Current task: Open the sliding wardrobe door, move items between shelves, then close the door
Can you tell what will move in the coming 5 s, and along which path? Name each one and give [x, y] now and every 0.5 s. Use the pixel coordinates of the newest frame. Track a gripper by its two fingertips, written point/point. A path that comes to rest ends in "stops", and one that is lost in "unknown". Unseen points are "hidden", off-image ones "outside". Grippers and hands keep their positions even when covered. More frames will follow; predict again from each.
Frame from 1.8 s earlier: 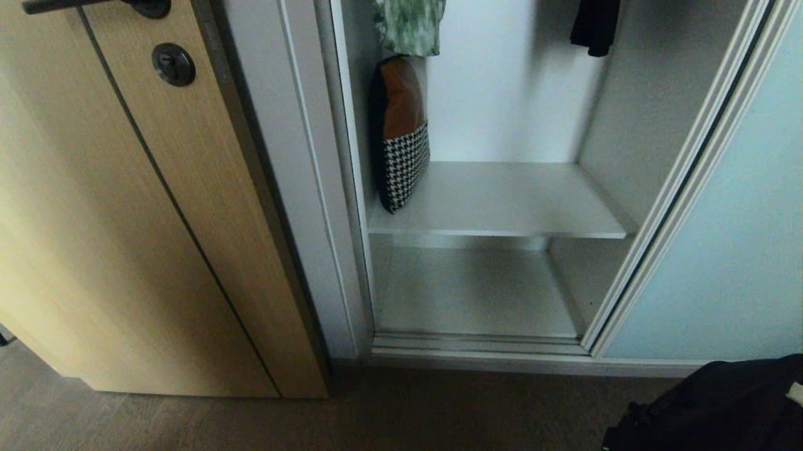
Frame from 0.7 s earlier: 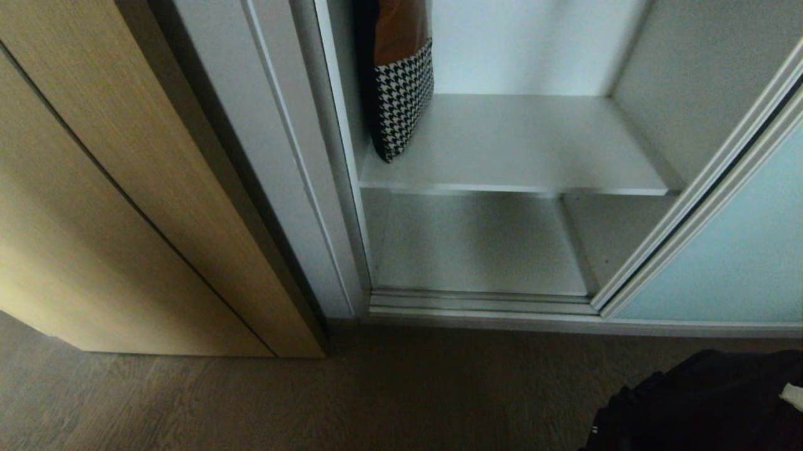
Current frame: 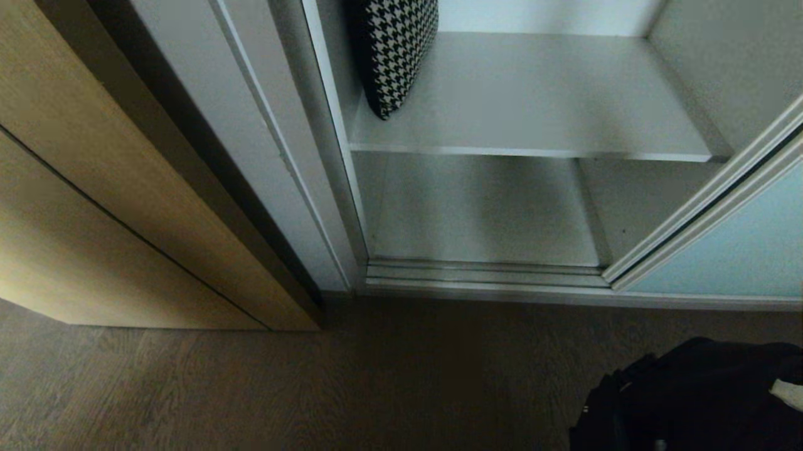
black backpack: [700, 410] [692, 402] [688, 397] [685, 393] [680, 388] [678, 381] [674, 377] [669, 374] [664, 367] [653, 335] [661, 301]
robot's right gripper: [769, 370]/[775, 372] [766, 367]/[772, 369] [765, 367]/[770, 370] [764, 367]/[770, 369] [759, 360]/[764, 362] [751, 340]/[756, 343] [747, 346]/[752, 349] [737, 338]/[741, 341] [717, 322]/[721, 326] [701, 305]/[703, 309] [723, 260]/[724, 264]

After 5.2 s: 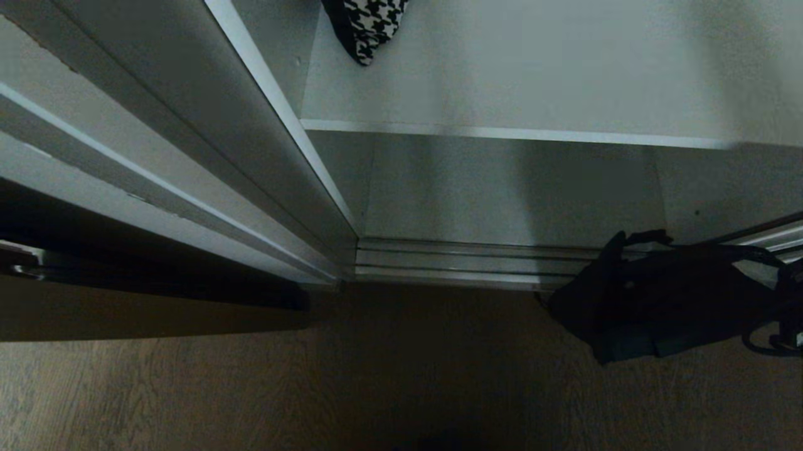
black backpack: [662, 301] [658, 291] [637, 275] [627, 263] [622, 253] [623, 242] [624, 231] [622, 225] [629, 222] [637, 219] [673, 210]
robot's right gripper: [726, 260]/[726, 264] [724, 246]/[724, 251] [704, 228]/[704, 233] [681, 209]/[680, 214] [675, 193]/[674, 197] [683, 176]/[682, 181] [685, 165]/[684, 169] [685, 154]/[683, 159] [705, 150]/[702, 155] [737, 135]/[734, 140] [759, 144]/[756, 149]

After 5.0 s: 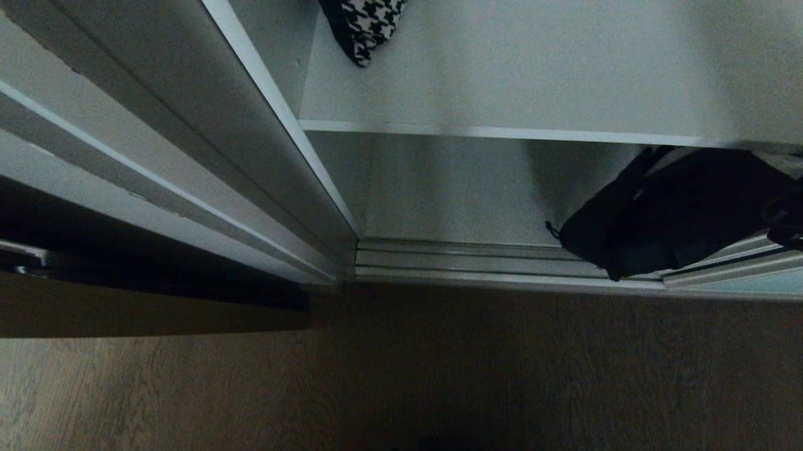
black backpack: [673, 210] [654, 267] [644, 271] [637, 263] [630, 254] [625, 235] [618, 235] [613, 227] [611, 215] [609, 211] [607, 206]
robot's right gripper: [759, 144]/[756, 149] [719, 210]/[718, 215] [679, 238]/[680, 240] [666, 205]/[669, 205] [658, 187]/[662, 184] [655, 167]/[659, 163] [639, 193]/[643, 189] [634, 171]/[638, 166] [629, 145]/[632, 141] [618, 142]/[622, 139] [609, 133]/[612, 130]

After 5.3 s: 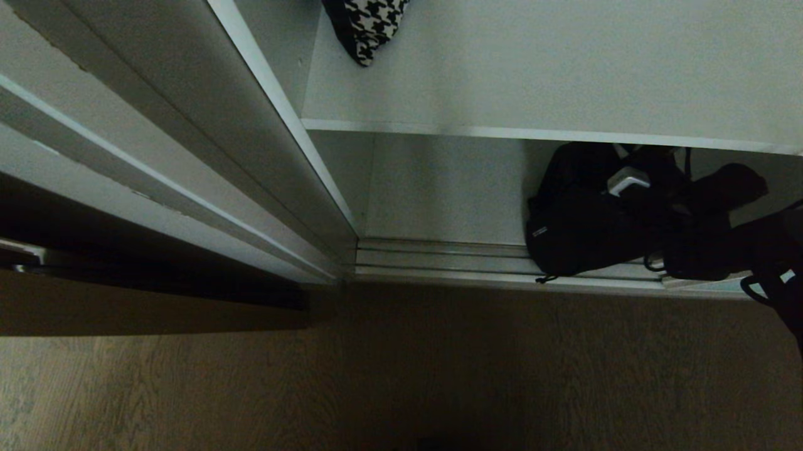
black backpack: [606, 203] [604, 200] [604, 200] [604, 200] [602, 199] [602, 199] [603, 199] [605, 200] [612, 199] [629, 204] [630, 204]
robot's right gripper: [602, 128]/[606, 125] [600, 126]/[604, 123] [598, 131]/[601, 128] [598, 130]/[601, 128] [602, 122]/[606, 119] [605, 120]/[612, 114] [593, 132]/[623, 110] [589, 149]/[628, 114] [610, 148]/[659, 106] [621, 151]/[673, 105] [626, 213]/[671, 168]

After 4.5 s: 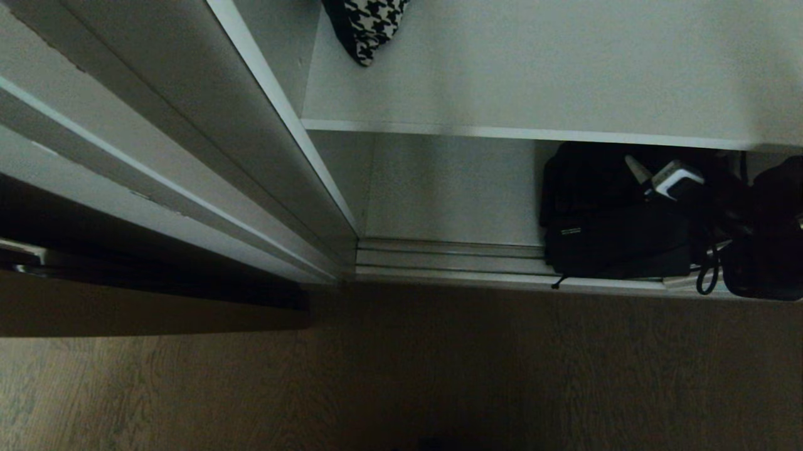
robot's right gripper: [621, 153]/[673, 108] [627, 218]/[671, 173] [638, 238]/[662, 213] [634, 250]/[635, 249] [605, 269]/[606, 268] [582, 266]/[583, 265] [576, 225]/[576, 225] [589, 194]/[590, 193] [587, 208]/[587, 208] [600, 245]/[600, 244] [602, 268]/[602, 267]

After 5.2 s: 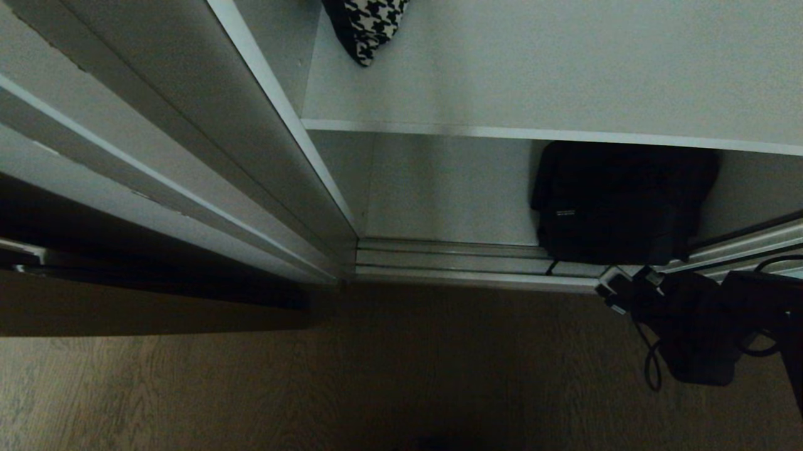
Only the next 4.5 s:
black backpack: [621, 195] [619, 192] [612, 177] stops
robot's right gripper: [597, 268]/[598, 267] [593, 251]/[593, 250] [594, 218]/[595, 217] [591, 234]/[592, 233] [608, 262]/[608, 261] [653, 263]/[654, 262] [696, 261]/[697, 260] [770, 300]/[772, 299] outside outside

